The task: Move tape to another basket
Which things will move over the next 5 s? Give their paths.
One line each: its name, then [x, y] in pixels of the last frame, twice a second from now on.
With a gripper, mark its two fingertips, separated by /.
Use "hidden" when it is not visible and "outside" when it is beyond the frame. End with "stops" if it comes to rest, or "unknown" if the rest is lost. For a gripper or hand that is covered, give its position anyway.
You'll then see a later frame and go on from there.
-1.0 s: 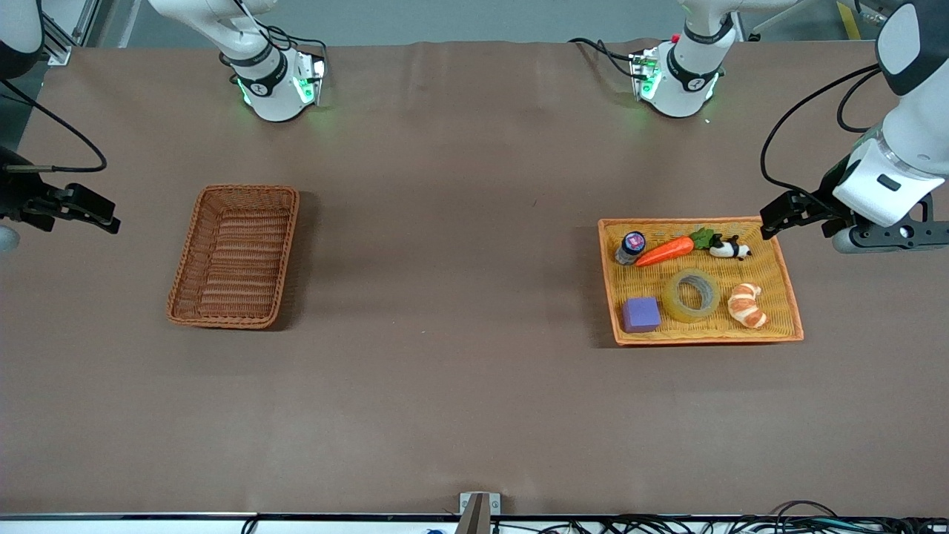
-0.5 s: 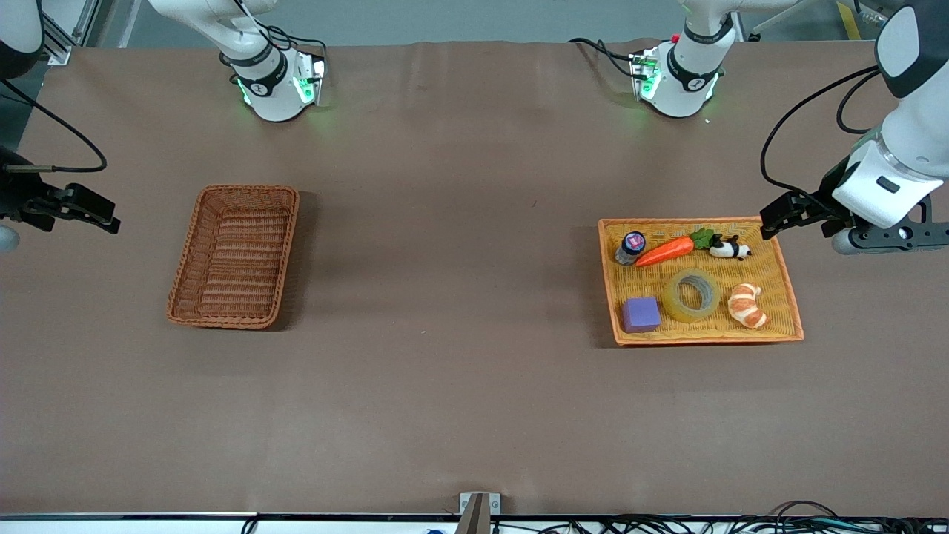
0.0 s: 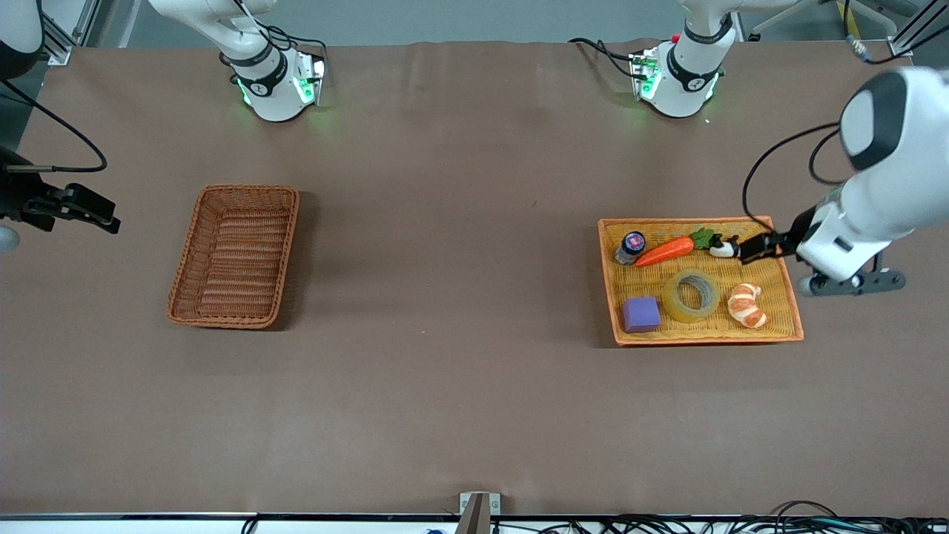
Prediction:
yellow tape roll: [690, 295] [690, 295] [690, 295] [688, 296] [693, 287] [640, 272] [510, 267] [437, 267] stops
robot's left gripper: [744, 261]/[794, 257] [712, 293]/[756, 289] [690, 297]/[729, 293] [686, 294]/[708, 291] [708, 287]/[717, 286] [673, 272]/[683, 271] [521, 266]/[530, 265] [447, 267]/[456, 268] [430, 275]/[457, 276] [477, 296]/[521, 290] [581, 290]/[628, 284]
robot's right gripper: [55, 226]/[115, 228] [55, 225]/[116, 227] [56, 225]/[116, 227] [56, 225]/[117, 227] [57, 225]/[117, 226] [57, 224]/[117, 226] [57, 224]/[117, 226] [57, 224]/[117, 226] [58, 224]/[118, 226] [169, 231]/[224, 222] [332, 252]/[377, 247]

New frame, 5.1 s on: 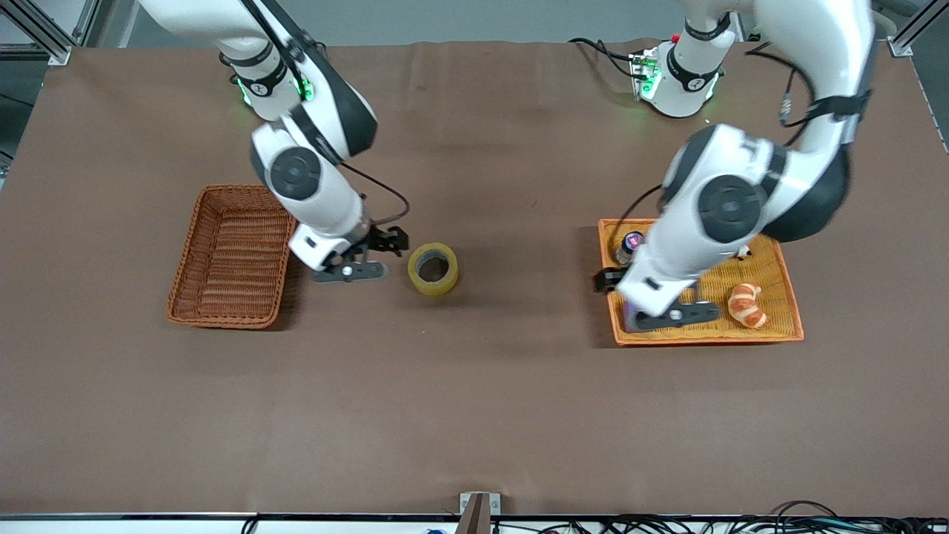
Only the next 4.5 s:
yellow tape roll: [433, 268] [433, 268] [433, 268] [432, 268] [372, 262] [257, 259] [233, 254] stops
robot's left gripper: [606, 289]/[655, 283] [694, 273]/[746, 268] [743, 228]/[801, 223] [748, 229]/[803, 227] stops
robot's right gripper: [353, 256]/[396, 252] [394, 266]/[432, 263] [401, 269]/[430, 266] [409, 269]/[417, 269] [345, 264]/[355, 263] [211, 262]/[222, 260] [205, 258]/[214, 256] [209, 262]/[226, 259] [144, 294]/[192, 287] [91, 271]/[147, 265]

